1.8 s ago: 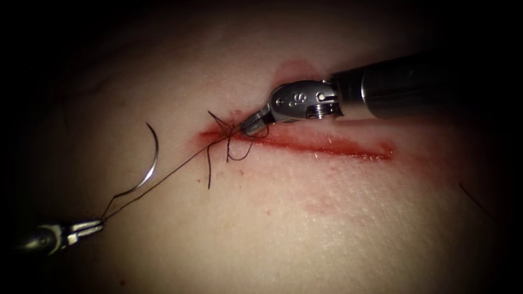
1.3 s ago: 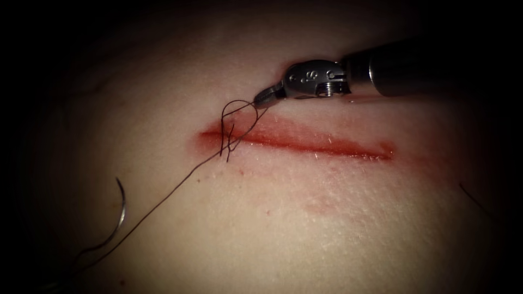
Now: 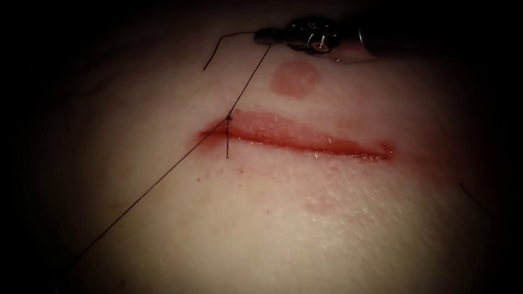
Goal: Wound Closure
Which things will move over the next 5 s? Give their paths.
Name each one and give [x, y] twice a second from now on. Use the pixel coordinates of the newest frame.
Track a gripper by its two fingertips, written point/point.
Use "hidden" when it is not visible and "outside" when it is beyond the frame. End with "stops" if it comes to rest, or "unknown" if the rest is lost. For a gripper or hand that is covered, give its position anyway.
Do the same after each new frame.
black suture thread: [208, 137] [208, 138] [211, 137] [213, 136] [215, 134] [213, 138] [212, 139] [221, 133] [227, 135] [232, 136] [237, 139]
right gripper: [254, 34]/[255, 40] [263, 42]/[264, 48] [271, 42]/[272, 47] [274, 40]/[275, 46] [277, 37]/[278, 43] [278, 34]/[275, 48] [278, 32]/[269, 58] [284, 32]/[273, 60] [312, 21]/[304, 45] [320, 2]/[310, 24] [266, 1]/[249, 37]

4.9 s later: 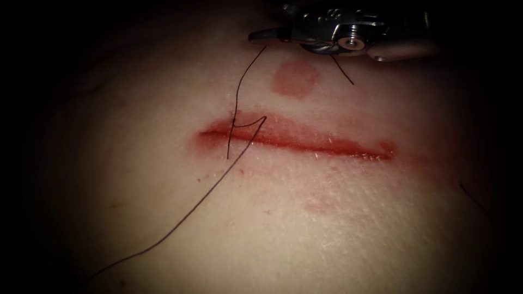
curved suture needle: hidden hidden hidden hidden hidden [103, 219] [128, 130] [160, 117] [180, 111] [160, 127] [156, 119]
black suture thread: [237, 139] [237, 139] [236, 139] [235, 139] [235, 139] [229, 135] [225, 106] [242, 103] [254, 103] [249, 115] [251, 111]
left gripper: outside outside outside outside outside [62, 211]/[66, 216] [101, 106]/[105, 114] [146, 99]/[150, 106] [176, 106]/[178, 113] [151, 152]/[153, 158] [165, 130]/[168, 136]
right gripper: [266, 1]/[249, 38] [266, 1]/[249, 37] [262, 13]/[246, 49] [243, 45]/[229, 80] [217, 77]/[205, 112] [203, 115]/[195, 149] [192, 133]/[184, 168] [189, 139]/[182, 177] [197, 136]/[189, 176] [237, 106]/[225, 145] [232, 110]/[219, 150]

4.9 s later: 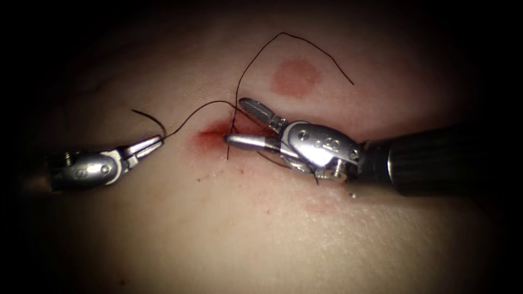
curved suture needle: [155, 123] [158, 109] [161, 120] [159, 152] [158, 168] [157, 178] [156, 181] [156, 181] [155, 169] [167, 119] [186, 72]
black suture thread: [250, 112] [254, 108] [254, 110] [249, 115] [250, 120] [249, 123] [246, 124] [241, 125] [238, 122] [237, 110] [233, 98]
left gripper: [161, 136]/[163, 143] [177, 114]/[179, 120] [172, 142]/[174, 148] [162, 187]/[164, 193] [161, 202]/[163, 208] [160, 211]/[162, 218] [159, 213]/[161, 220] [159, 213]/[160, 219] [160, 190]/[162, 197] [176, 115]/[179, 122] [197, 52]/[200, 59]
right gripper: [239, 101]/[226, 140] [210, 129]/[198, 171] [217, 90]/[200, 132] [236, 74]/[211, 109] [261, 64]/[229, 82] [262, 62]/[231, 74] [249, 69]/[226, 80] [237, 78]/[226, 86] [232, 94]/[228, 98] [233, 118]/[229, 122] [227, 139]/[224, 144]

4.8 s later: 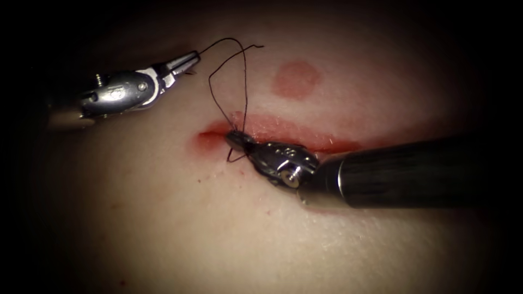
curved suture needle: [186, 72] hidden hidden hidden hidden hidden hidden [172, 81] stops
black suture thread: [235, 99] [230, 96] [218, 103] [226, 107] [237, 100] [240, 97] [242, 93] [244, 91] [244, 94] stops
left gripper: [197, 52]/[200, 59] outside outside outside [172, 2]/[177, 7] [205, 40]/[213, 52] [238, 77]/[249, 96] [270, 109]/[284, 132] [286, 109]/[300, 128] [276, 100]/[293, 118] [279, 99]/[295, 116]
right gripper: [230, 132]/[226, 137] [223, 149]/[220, 155] [217, 164]/[214, 170] [220, 174]/[217, 180] [226, 155]/[222, 161] [224, 157]/[221, 163] [223, 159]/[220, 164] [222, 160]/[219, 166] [218, 162]/[215, 167] stops

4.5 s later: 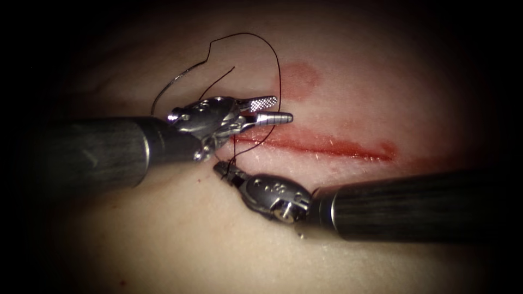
black suture thread: [244, 96] [244, 96] [244, 96] [243, 95] [240, 94] [237, 94] [235, 99] [231, 104] [227, 105] [222, 106] [220, 113]
left gripper: [276, 100]/[293, 118] [279, 99]/[295, 116] [282, 98]/[298, 115] [282, 99]/[298, 117] [280, 104]/[296, 122] [277, 105]/[294, 124] [273, 108]/[290, 128] [265, 97]/[279, 114] [255, 75]/[264, 86] [245, 52]/[248, 58] [228, 33]/[229, 37]
right gripper: [218, 163]/[215, 169] [219, 164]/[215, 170] [219, 165]/[216, 170] [219, 165]/[216, 171] [219, 165]/[216, 171] [219, 165]/[216, 171] [219, 164]/[215, 170] [219, 165]/[216, 171] [220, 168]/[217, 173] [221, 170]/[218, 176] [226, 177]/[223, 183]

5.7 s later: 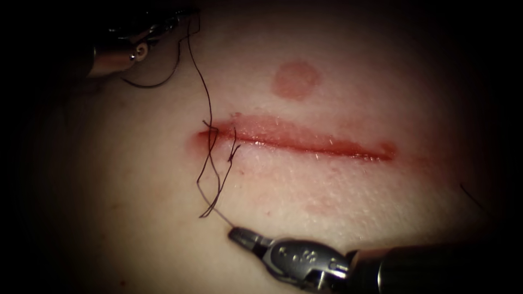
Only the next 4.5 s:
curved suture needle: [162, 79] [164, 77] [166, 76] [160, 78] [158, 81] [159, 88] [137, 69] [128, 61] hidden hidden
black suture thread: [212, 147] [203, 157] [192, 169] [184, 168] [175, 170] [163, 177] [155, 185] [151, 185] [156, 174] [163, 158]
left gripper: [197, 10]/[199, 14] [194, 6]/[195, 10] [195, 6]/[196, 10] [188, 9]/[190, 13] [174, 28]/[175, 32] [141, 43]/[142, 47] [97, 53]/[99, 57] [83, 54]/[85, 59] [72, 81]/[74, 86] [69, 88]/[72, 93]
right gripper: [233, 229]/[230, 235] [221, 260]/[219, 267] outside outside [268, 260]/[271, 293] [267, 222]/[265, 260] [266, 199]/[262, 240] [239, 199]/[241, 241] [214, 158]/[213, 196] [190, 161]/[189, 195]

